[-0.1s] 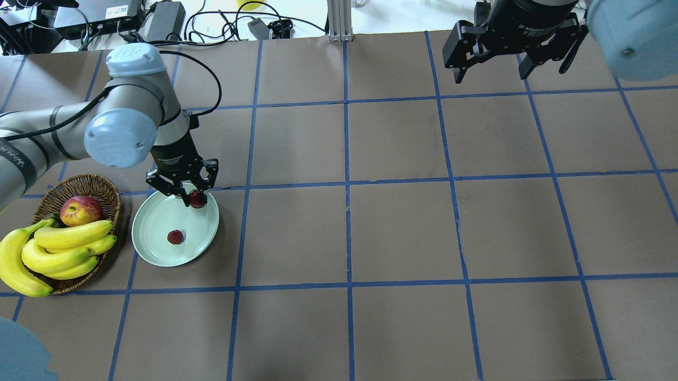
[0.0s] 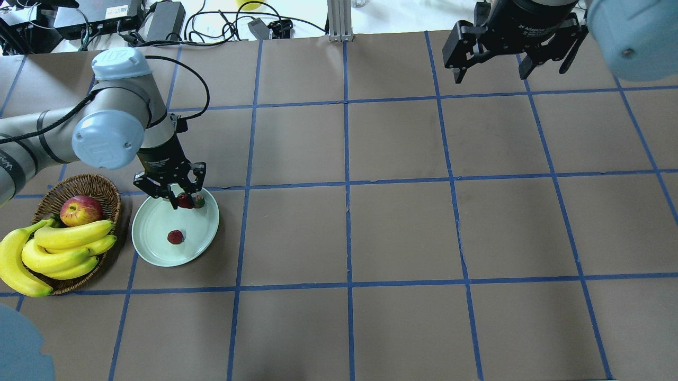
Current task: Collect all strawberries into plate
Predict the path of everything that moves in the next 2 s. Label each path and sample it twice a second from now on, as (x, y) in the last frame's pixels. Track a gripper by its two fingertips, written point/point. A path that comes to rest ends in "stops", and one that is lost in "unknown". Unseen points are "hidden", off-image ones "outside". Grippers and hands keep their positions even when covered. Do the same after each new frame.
red strawberry: (185, 200) (179, 205) (174, 210) stops
robot's left gripper: (180, 212)/(194, 209) (163, 221)/(177, 218) (153, 213)/(182, 208) (133, 181)/(176, 173) (148, 148)/(200, 143)

